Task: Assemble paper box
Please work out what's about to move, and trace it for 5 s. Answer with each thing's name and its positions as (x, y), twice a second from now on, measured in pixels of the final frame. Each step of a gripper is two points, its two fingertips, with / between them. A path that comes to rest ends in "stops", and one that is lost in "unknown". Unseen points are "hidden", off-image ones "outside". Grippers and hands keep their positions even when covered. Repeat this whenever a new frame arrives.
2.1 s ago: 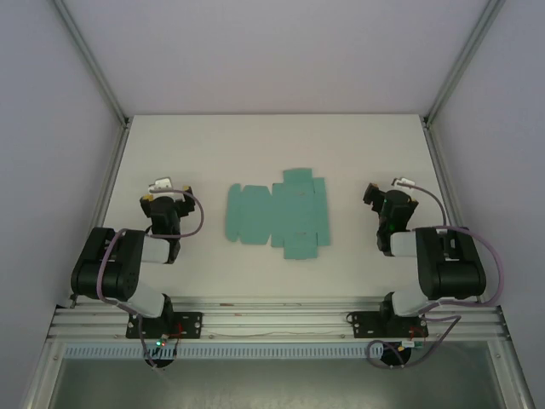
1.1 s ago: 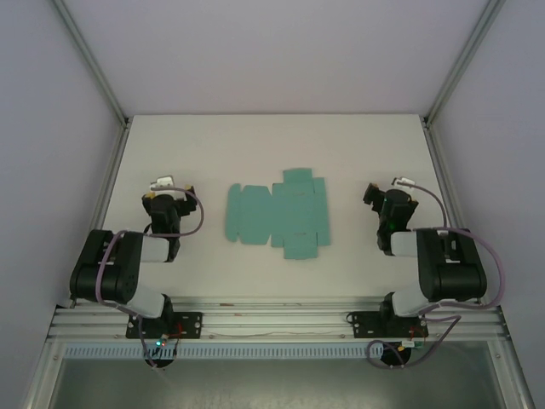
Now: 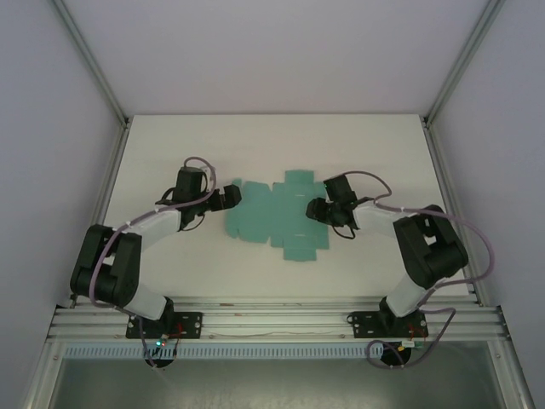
teal paper box: (281, 214) (281, 207) (281, 190) (280, 167) (279, 166) (285, 177) (280, 217) (284, 220) (286, 220) (282, 217) (274, 212)
robot's left gripper: (216, 196)/(240, 193) (237, 203)/(249, 201) (247, 194)/(247, 194) (238, 169)/(239, 169) (234, 171)/(235, 172) (209, 182)/(229, 177) (201, 203)/(225, 195) (215, 182)/(239, 176) (233, 176)/(258, 174) (241, 180)/(266, 180) (247, 181)/(271, 179)
robot's right gripper: (306, 212)/(318, 213) (306, 204)/(316, 205) (314, 202)/(327, 204) (327, 183)/(344, 178) (327, 178)/(330, 177) (327, 184)/(327, 184) (316, 203)/(316, 203) (303, 195)/(303, 195) (298, 186)/(298, 186) stops

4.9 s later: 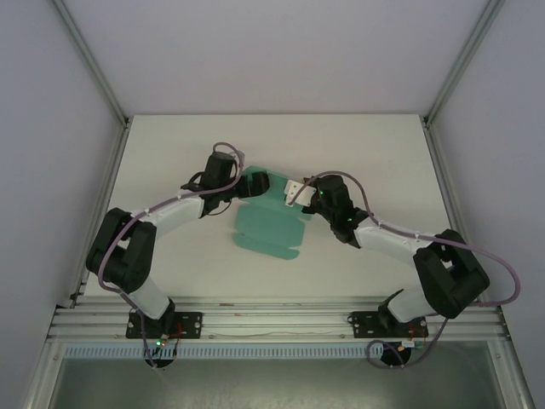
teal paper box: (274, 211) (275, 212) (282, 212) (278, 212) (277, 210) (278, 212) (279, 209) (282, 213) (285, 209) (285, 204) (283, 202)
robot's left gripper: (244, 182)/(269, 181) (245, 181)/(270, 179) (216, 197)/(237, 194) (240, 192)/(248, 192) (247, 186)/(247, 186) (250, 192)/(250, 193) (274, 193)/(274, 193) (277, 200)/(279, 201) (247, 185)/(274, 194) (201, 180)/(228, 175) (201, 178)/(227, 170)
robot's right gripper: (297, 183)/(297, 183) (299, 184)/(299, 183) (308, 183)/(308, 183) (307, 183)/(307, 183) (307, 181)/(307, 181) (306, 182)/(306, 182) (307, 183)/(307, 183) (306, 184)/(306, 184) (303, 174)/(303, 174) (294, 174)/(294, 174) (288, 173)/(288, 173)

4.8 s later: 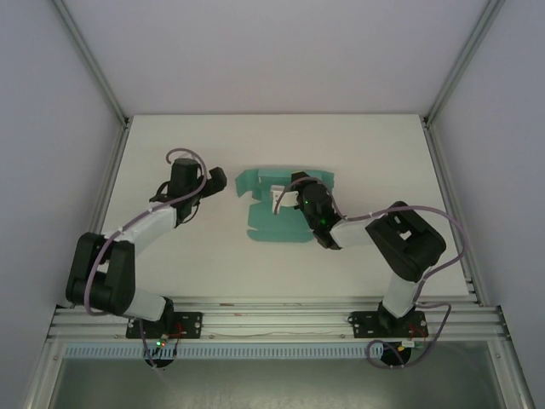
teal paper box: (284, 201) (283, 203) (283, 205) (282, 206) (279, 207) (278, 210) (278, 214) (278, 218) (275, 213) (273, 207) (271, 202)
robot's left gripper: (195, 182)/(221, 173) (219, 179)/(243, 175) (238, 191)/(257, 194) (249, 184)/(264, 189) (257, 183)/(263, 185) (261, 181)/(262, 182) (263, 185)/(264, 185) (269, 189)/(270, 190) (267, 189)/(271, 191) (266, 189)/(268, 190) (261, 180)/(262, 180)
robot's right gripper: (290, 173)/(290, 173) (287, 177)/(287, 177) (289, 177)/(289, 177) (287, 180)/(287, 180) (287, 181)/(287, 181) (289, 188)/(289, 181) (298, 191)/(317, 164) (281, 181)/(299, 160) (275, 196)/(290, 174) (273, 193)/(290, 173) (308, 190)/(328, 176)

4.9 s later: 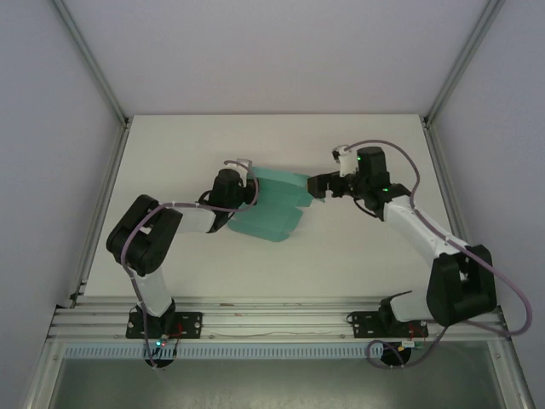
robot's left gripper: (259, 180)/(260, 180) (266, 186)/(268, 187) (262, 181)/(264, 181) (260, 175)/(262, 175) (250, 184)/(251, 184) (250, 188)/(251, 189) (251, 189)/(252, 189) (251, 185)/(252, 185) stops
robot's right gripper: (306, 186)/(327, 173) (311, 193)/(315, 189) (309, 192)/(309, 191) (309, 186)/(310, 185) (309, 177)/(335, 160) (299, 184)/(322, 170) (280, 182)/(305, 168) (286, 178)/(315, 168) (317, 196)/(347, 191) (310, 200)/(338, 195) (293, 191)/(319, 184)

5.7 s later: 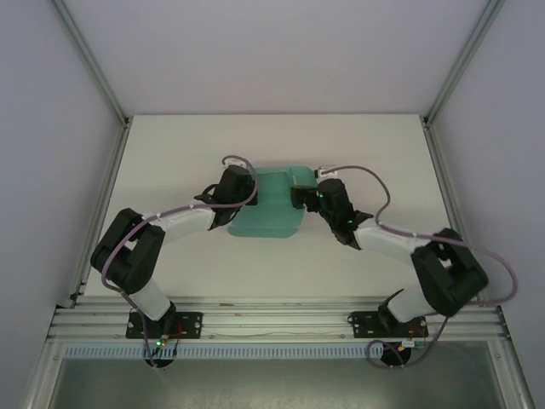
teal paper box: (269, 200) (268, 202) (267, 204) (265, 205) (263, 204) (267, 199) (271, 195) (275, 190) (271, 207) (267, 225) (266, 234)
robot's left gripper: (252, 184)/(254, 184) (251, 184)/(252, 184) (253, 185)/(254, 185) (254, 185)/(255, 185) (251, 184)/(252, 184) (250, 183)/(251, 183) (254, 180)/(255, 180) (256, 181)/(257, 181) (253, 181)/(255, 181) (267, 193)/(268, 194) (271, 220)/(271, 222)
robot's right gripper: (293, 191)/(321, 182) (326, 180)/(350, 172) (316, 187)/(322, 180) (300, 201)/(303, 192) (284, 199)/(291, 190) (285, 182)/(290, 179) (293, 167)/(295, 166) (293, 169)/(299, 167) (281, 177)/(308, 161) (326, 175)/(359, 169) (338, 191)/(369, 188)

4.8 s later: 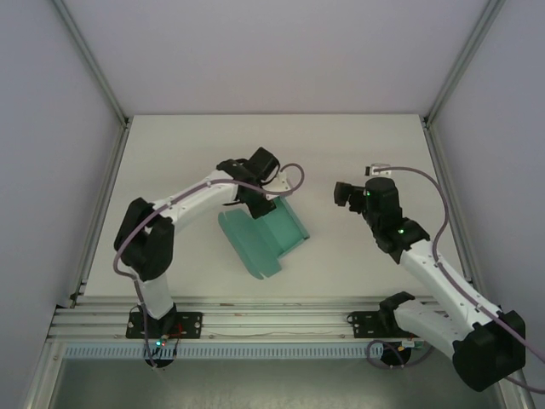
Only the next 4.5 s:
teal paper box: (264, 235) (270, 231) (276, 227) (279, 225) (279, 225) (279, 225) (279, 225) (279, 225) (273, 218) (265, 208)
robot's left gripper: (269, 206)/(270, 208) (272, 212)/(273, 213) (271, 209)/(272, 211) (276, 198)/(284, 217) (280, 185)/(292, 213) (257, 140)/(284, 160) (206, 205)/(234, 204) (217, 207)/(243, 206) (223, 212)/(247, 210) (227, 209)/(250, 206)
robot's right gripper: (338, 187)/(370, 184) (336, 193)/(367, 191) (338, 196)/(369, 194) (339, 196)/(370, 193) (337, 201)/(367, 195) (324, 204)/(348, 192) (284, 199)/(288, 182) (276, 204)/(276, 194) (275, 206)/(275, 202) (276, 207)/(276, 205)

